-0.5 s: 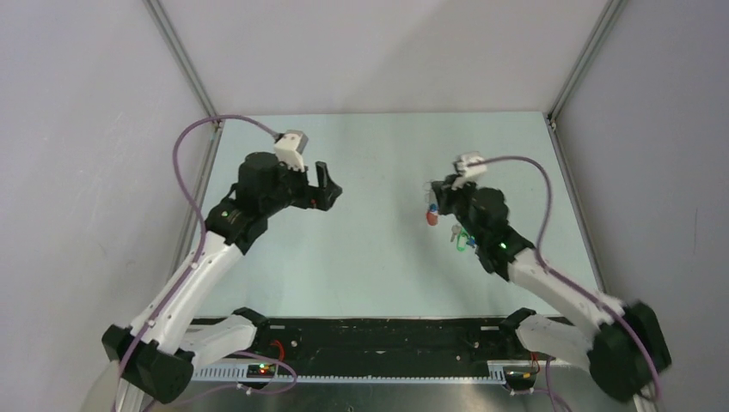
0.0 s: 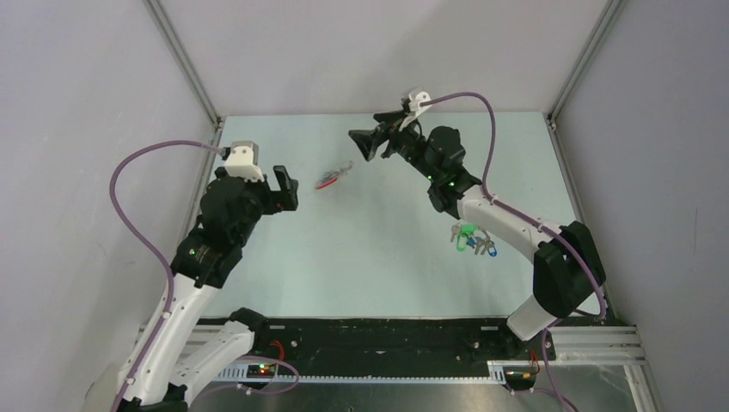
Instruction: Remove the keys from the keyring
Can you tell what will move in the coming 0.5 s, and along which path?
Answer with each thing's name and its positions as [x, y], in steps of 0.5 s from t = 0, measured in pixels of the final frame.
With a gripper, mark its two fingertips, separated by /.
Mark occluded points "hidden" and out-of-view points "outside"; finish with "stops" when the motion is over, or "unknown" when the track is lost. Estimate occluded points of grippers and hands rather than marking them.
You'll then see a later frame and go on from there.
robot's right gripper: [352, 130]/[375, 115] [411, 143]/[441, 130]

